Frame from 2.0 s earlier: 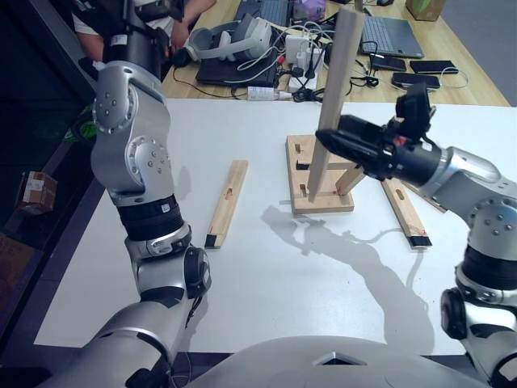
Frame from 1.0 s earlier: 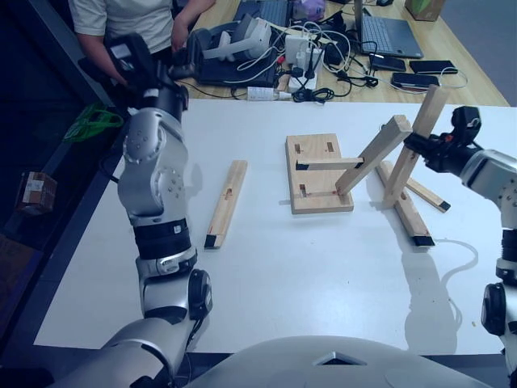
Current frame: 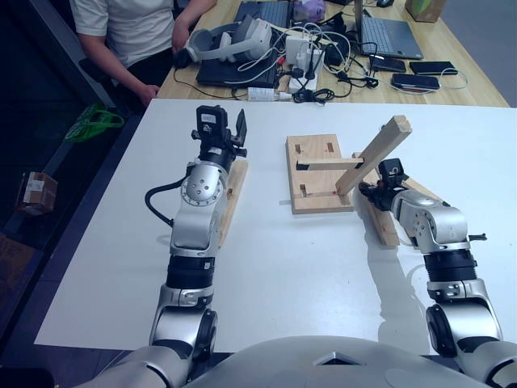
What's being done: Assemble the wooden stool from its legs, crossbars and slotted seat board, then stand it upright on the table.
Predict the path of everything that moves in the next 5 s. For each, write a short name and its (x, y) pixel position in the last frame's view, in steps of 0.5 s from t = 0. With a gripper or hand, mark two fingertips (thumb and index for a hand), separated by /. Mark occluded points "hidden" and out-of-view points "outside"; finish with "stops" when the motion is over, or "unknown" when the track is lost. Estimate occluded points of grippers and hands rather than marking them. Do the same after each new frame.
plain wooden stool leg: (375, 199) (420, 129) (430, 38) (344, 33) (329, 46) (318, 58) (323, 65) (328, 71) (319, 119) (313, 204) (328, 233)
left gripper: (217, 108)/(242, 108) (195, 60)/(232, 59) (179, 0)/(224, 0) outside outside (295, 0)/(315, 0) outside outside (180, 19)/(219, 19) (195, 71)/(230, 71) (222, 123)/(251, 124)
right gripper: (359, 187)/(376, 183) (413, 115)/(428, 106) (425, 12)/(440, 5) (325, 6)/(351, 2) (305, 22)/(339, 9) (291, 31)/(331, 13) (305, 17)/(336, 8) (319, 3)/(342, 3) (300, 106)/(326, 97) (296, 208)/(313, 185) (307, 237)/(316, 215)
hand on the left: (159, 90)/(150, 106) (159, 90)/(150, 106) outside outside outside outside outside (159, 89)/(150, 105) outside (150, 86)/(143, 101) (110, 79)/(104, 90)

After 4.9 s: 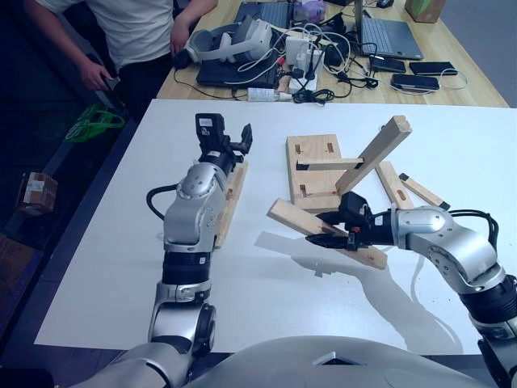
plain wooden stool leg: (326, 234) (334, 230) (332, 205) (324, 186) (313, 143) (302, 137) (301, 140) (300, 142) (317, 133) (324, 129) (323, 128)
slotted seat board with attached leg and crossbar: (333, 167) (333, 167) (336, 153) (340, 150) stops
left gripper: (221, 122)/(250, 124) (229, 124)/(258, 126) (225, 116)/(254, 117) (228, 108)/(251, 111) (263, 96)/(281, 91) (275, 100)/(291, 97) (281, 99)/(296, 96) (287, 98)/(301, 95) (214, 80)/(232, 72) (73, 44)/(126, 48) (103, 61)/(137, 77)
right gripper: (305, 238)/(316, 215) (312, 234)/(319, 214) (312, 208)/(321, 192) (305, 188)/(317, 169) (293, 142)/(315, 127) (285, 137)/(309, 120) (284, 140)/(307, 122) (282, 143)/(305, 125) (300, 131)/(325, 116) (308, 125)/(332, 112) (307, 124)/(331, 110)
hand on the left: (111, 78)/(106, 90) (102, 82)/(98, 91) (101, 82)/(98, 91) (101, 82)/(97, 90) (101, 82)/(97, 90) (101, 82)/(97, 90) (101, 82)/(97, 90) (101, 82)/(97, 90) (101, 82)/(97, 90) outside (99, 81)/(95, 89)

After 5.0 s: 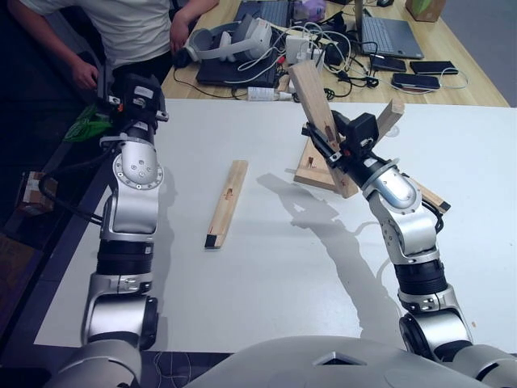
plain wooden stool leg: (323, 128) (319, 129) (317, 130) (303, 166) (284, 219) (282, 222) (282, 222) (281, 222) (287, 147) (323, 36) (309, 36)
left gripper: (103, 61)/(137, 77) (252, 80)/(266, 75) (204, 82)/(231, 80) (177, 100)/(208, 100) (185, 103)/(211, 104) (197, 112)/(222, 114) (215, 132)/(238, 136) (233, 153)/(255, 158) (186, 83)/(201, 79) (245, 18)/(269, 7) (222, 0)/(254, 0)
right gripper: (307, 124)/(331, 110) (302, 125)/(326, 112) (300, 126)/(325, 113) (298, 125)/(319, 113) (294, 151)/(309, 134) (290, 199)/(302, 177) (297, 218)/(307, 198) (304, 238)/(311, 219) (315, 187)/(329, 179) (319, 93)/(347, 78) (316, 116)/(343, 103)

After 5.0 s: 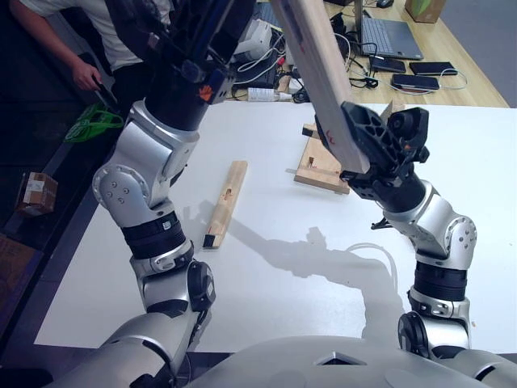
plain wooden stool leg: (309, 36) (284, 69) (283, 112) (272, 152) (296, 177) (329, 198) (350, 214) (356, 219) stops
wooden leg with black tip: hidden (403, 204) (403, 204) (403, 204) (405, 204) (406, 204) (412, 204) (417, 205) stops
left gripper: (222, 0)/(254, 0) (214, 0)/(246, 0) (263, 35)/(265, 26) (271, 94)/(266, 80) (250, 127)/(246, 111) (224, 151)/(222, 134) (229, 155)/(234, 143) (235, 145)/(257, 144) (236, 141)/(260, 145) (235, 141)/(257, 145) (240, 143)/(259, 146)
right gripper: (316, 116)/(343, 103) (308, 158)/(334, 149) (306, 183)/(325, 174) (298, 200)/(312, 190) (313, 199)/(321, 188) (333, 194)/(337, 183) (338, 180)/(345, 175) (336, 184)/(346, 179) (341, 197)/(353, 192) (350, 201)/(361, 192) (356, 215)/(365, 199)

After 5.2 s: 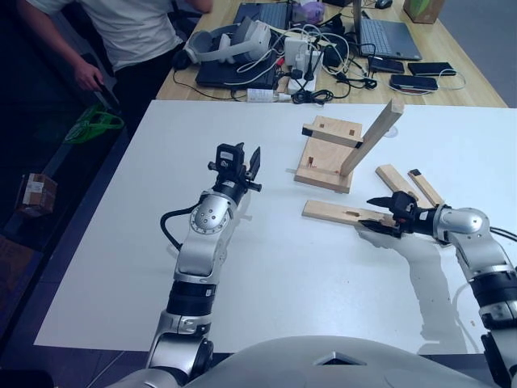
plain wooden stool leg: (356, 217) (347, 217) (337, 217) (318, 184) (301, 171) (292, 167) (294, 169) (302, 174) (318, 182) (318, 189) (317, 194)
left gripper: (242, 143)/(259, 146) (242, 143)/(262, 147) (241, 144)/(265, 147) (262, 136)/(272, 130) (269, 131)/(278, 123) (270, 129)/(278, 120) (273, 132)/(283, 125) (247, 120)/(265, 118) (179, 83)/(213, 86) (184, 97)/(217, 100) (186, 106)/(218, 112)
right gripper: (358, 221)/(367, 201) (350, 225)/(359, 206) (342, 230)/(351, 212) (318, 200)/(333, 185) (301, 190)/(318, 175) (294, 188)/(312, 173) (294, 189)/(312, 174) (301, 191)/(319, 178) (317, 197)/(334, 184) (317, 204)/(334, 191) (316, 209)/(333, 196)
hand on the right: outside outside outside (175, 11)/(185, 15) (170, 26)/(178, 35) (168, 41)/(173, 51) (170, 45)/(174, 53) stops

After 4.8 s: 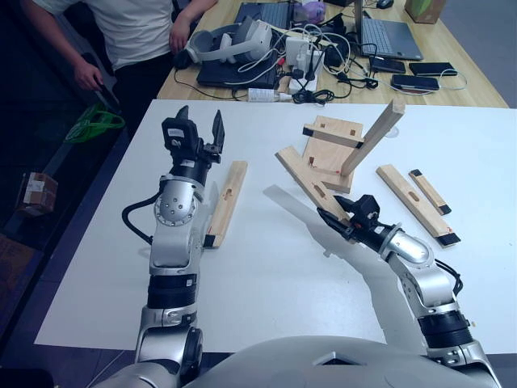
plain wooden stool leg: (317, 193) (316, 195) (314, 195) (315, 201) (317, 208) (318, 211) (318, 211) (318, 211) (317, 207) (315, 197) (320, 213)
left gripper: (187, 105)/(219, 109) (184, 107)/(217, 115) (152, 109)/(185, 118) (154, 137)/(187, 143) (166, 171)/(200, 174) (226, 141)/(260, 148) (224, 158)/(259, 166) (227, 164)/(266, 172) (239, 160)/(270, 166) (264, 161)/(279, 160) (244, 157)/(271, 159)
right gripper: (317, 209)/(334, 196) (315, 209)/(332, 196) (314, 210)/(330, 197) (355, 198)/(367, 188) (407, 183)/(415, 177) (385, 163)/(391, 160) (355, 200)/(371, 194) (331, 223)/(351, 212) (325, 226)/(342, 214) (322, 213)/(341, 203) (328, 235)/(344, 216)

